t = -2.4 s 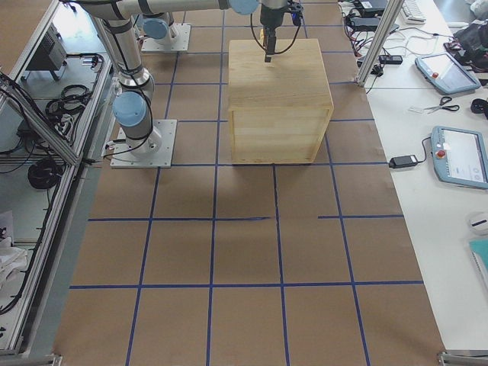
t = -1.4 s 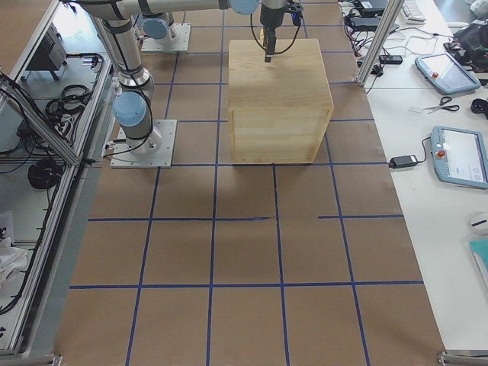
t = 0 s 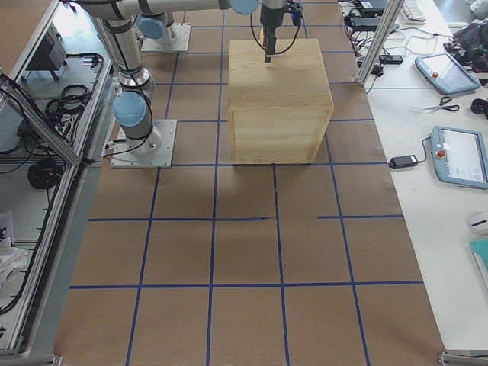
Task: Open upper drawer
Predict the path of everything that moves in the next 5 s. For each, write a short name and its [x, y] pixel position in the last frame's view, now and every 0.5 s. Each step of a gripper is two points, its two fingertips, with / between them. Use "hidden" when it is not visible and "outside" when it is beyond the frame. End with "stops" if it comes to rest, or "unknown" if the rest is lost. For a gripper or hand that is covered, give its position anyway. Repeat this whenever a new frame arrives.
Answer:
robot's left gripper: [276, 3]/[279, 10] [278, 29]/[281, 33] [274, 44]/[276, 48] [273, 48]/[275, 52] [274, 51]/[275, 55] [274, 52]/[276, 55] [276, 50]/[276, 54] [278, 45]/[278, 51] [278, 41]/[278, 46] [278, 35]/[278, 39] [277, 32]/[277, 36]

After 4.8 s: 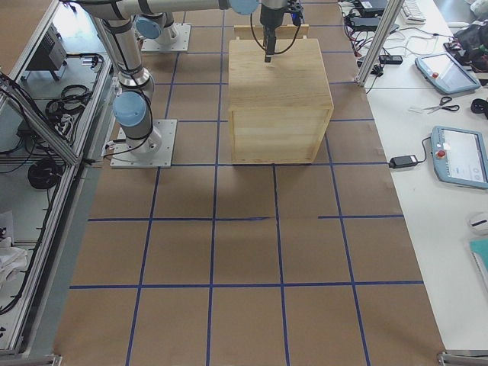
wooden upper drawer: [273, 53] [272, 49] [272, 44] [271, 39] [271, 36] stops
robot's left gripper: [278, 33]/[278, 38] [276, 29]/[276, 34] [274, 23]/[275, 28] [273, 20]/[274, 26] [273, 18]/[273, 24] [270, 7]/[271, 13] outside outside stops

